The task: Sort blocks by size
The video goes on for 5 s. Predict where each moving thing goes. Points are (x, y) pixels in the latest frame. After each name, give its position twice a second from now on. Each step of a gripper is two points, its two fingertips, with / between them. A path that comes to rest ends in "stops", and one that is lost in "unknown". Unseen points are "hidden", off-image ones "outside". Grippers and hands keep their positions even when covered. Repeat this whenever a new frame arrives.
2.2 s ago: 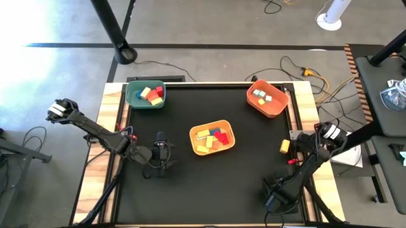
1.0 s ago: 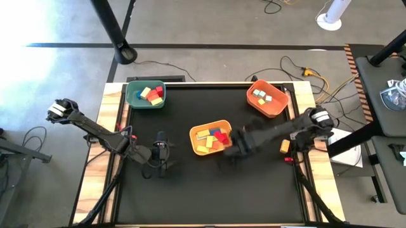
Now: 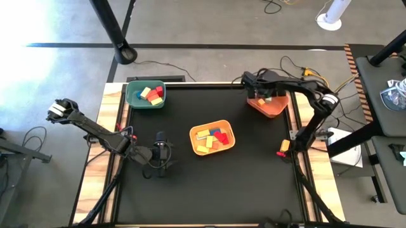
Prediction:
small yellow cube: hidden hidden hidden (133, 148) (133, 148) (133, 148) (133, 148) (134, 149) (148, 162) (180, 190) (182, 191)
left gripper: (175, 146)/(177, 161) (175, 146)/(177, 161) (174, 147)/(176, 162) (146, 160)/(143, 177) (143, 146)/(138, 167) (138, 144)/(136, 161) (134, 142)/(135, 155) (134, 144)/(135, 154) (149, 158)/(148, 166) (182, 186)/(178, 194) (185, 187)/(180, 194)
right gripper: (257, 96)/(262, 94) (256, 99)/(264, 96) (255, 101)/(265, 97) (235, 110)/(248, 105) (221, 149)/(232, 139) (221, 152)/(231, 141) (222, 156)/(230, 144) (225, 162)/(230, 147) (217, 175)/(220, 161) (193, 199)/(193, 187) (184, 198)/(188, 184)

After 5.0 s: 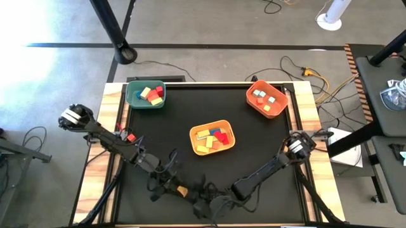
small yellow cube: (182, 191) hidden hidden hidden hidden hidden hidden (266, 99) stops
left gripper: (185, 187)/(180, 194) (182, 180)/(178, 192) (180, 174)/(176, 189) (179, 171)/(176, 187) (179, 170)/(176, 186) (179, 169)/(177, 186) (165, 155)/(164, 171) (150, 141)/(151, 157) (135, 134)/(138, 148) (130, 132)/(134, 146) (131, 133)/(133, 142)
right gripper: (184, 198)/(188, 184) (209, 159)/(214, 150) (234, 121)/(240, 116) (248, 104)/(255, 101) (255, 102)/(262, 99) (261, 101)/(268, 98) (257, 109)/(266, 105) (253, 117)/(264, 113) (235, 146)/(244, 132) (233, 154)/(240, 139) (233, 153)/(239, 139)

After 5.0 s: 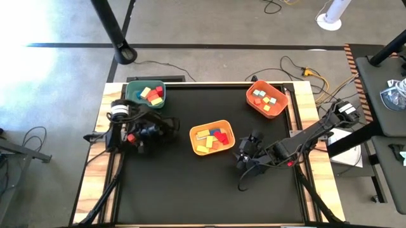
small red cube: (131, 137) (131, 140) (131, 141) (154, 157) (177, 174) (187, 188) (190, 194) hidden hidden hidden hidden
left gripper: (131, 133)/(133, 142) (131, 136)/(133, 144) (130, 136)/(133, 145) (154, 153)/(154, 162) (179, 170)/(175, 178) (189, 184)/(185, 192) (192, 188)/(187, 198) (184, 182)/(179, 195) (177, 176)/(171, 191) (170, 170)/(163, 188) (171, 171)/(163, 188)
right gripper: (233, 153)/(239, 139) (233, 154)/(240, 140) (233, 154)/(240, 140) (217, 173)/(219, 159) (200, 193)/(199, 178) (187, 197)/(189, 182) (189, 198)/(192, 190) (209, 162)/(213, 155) (229, 125)/(234, 121) (249, 89)/(255, 86) (258, 94)/(264, 91)

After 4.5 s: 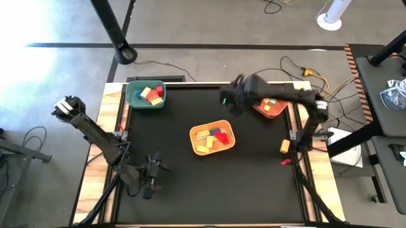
small yellow cube: (266, 99) hidden hidden hidden (268, 98) (263, 97) (258, 96) stops
small red cube: hidden hidden hidden hidden (272, 94) (266, 92) (259, 91) stops
coral red plastic bin: (267, 99) (267, 99) (268, 99) (269, 98) (269, 98) (264, 96) (259, 94) stops
right gripper: (249, 89)/(255, 86) (258, 94)/(264, 91) (263, 98)/(272, 93) (259, 103)/(269, 98) (261, 115)/(268, 106) (264, 116)/(268, 105) (265, 119)/(269, 109) (270, 141)/(273, 128) (275, 153)/(277, 137) (279, 152)/(282, 139) (283, 151)/(287, 140)

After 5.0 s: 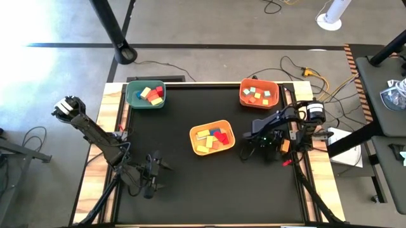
large yellow block: (285, 146) (281, 143) (256, 128) (217, 119) (189, 120) (180, 127) (181, 139) (178, 138) hidden hidden hidden
left gripper: (173, 170)/(166, 186) (173, 170)/(166, 186) (175, 161)/(171, 178) (177, 140)/(177, 159) (174, 126)/(178, 145) (174, 124)/(180, 141) (181, 134)/(183, 146) (179, 134)/(180, 144) (166, 113)/(168, 121) (155, 97)/(158, 104) (153, 95)/(157, 103)
right gripper: (283, 151)/(287, 140) (279, 149)/(283, 138) (254, 133)/(258, 122) (216, 125)/(218, 112) (189, 127)/(190, 114) (181, 132)/(180, 121) (183, 144)/(180, 134) (189, 146)/(182, 133) (194, 153)/(187, 139) (197, 172)/(193, 157) (201, 179)/(200, 163)

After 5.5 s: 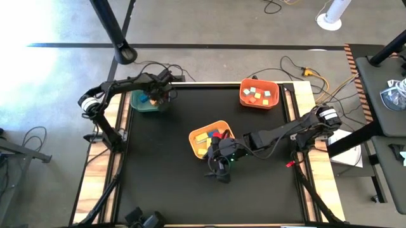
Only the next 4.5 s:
orange plastic bin: (211, 139) (211, 139) (211, 138) (210, 136) (209, 134) (210, 129) stops
left gripper: (152, 94)/(157, 103) (152, 95)/(163, 102) (155, 98)/(165, 107) (160, 102)/(167, 114) (164, 105)/(168, 120) (166, 113)/(168, 129) (166, 127)/(164, 144) (165, 133)/(162, 149) stops
right gripper: (206, 175)/(207, 157) (210, 166)/(210, 151) (207, 160)/(207, 146) (202, 155)/(202, 141) (197, 149)/(197, 136) (202, 142)/(202, 129) (216, 140)/(215, 128) (229, 139)/(228, 128) (242, 139)/(241, 130) (255, 139)/(254, 132)

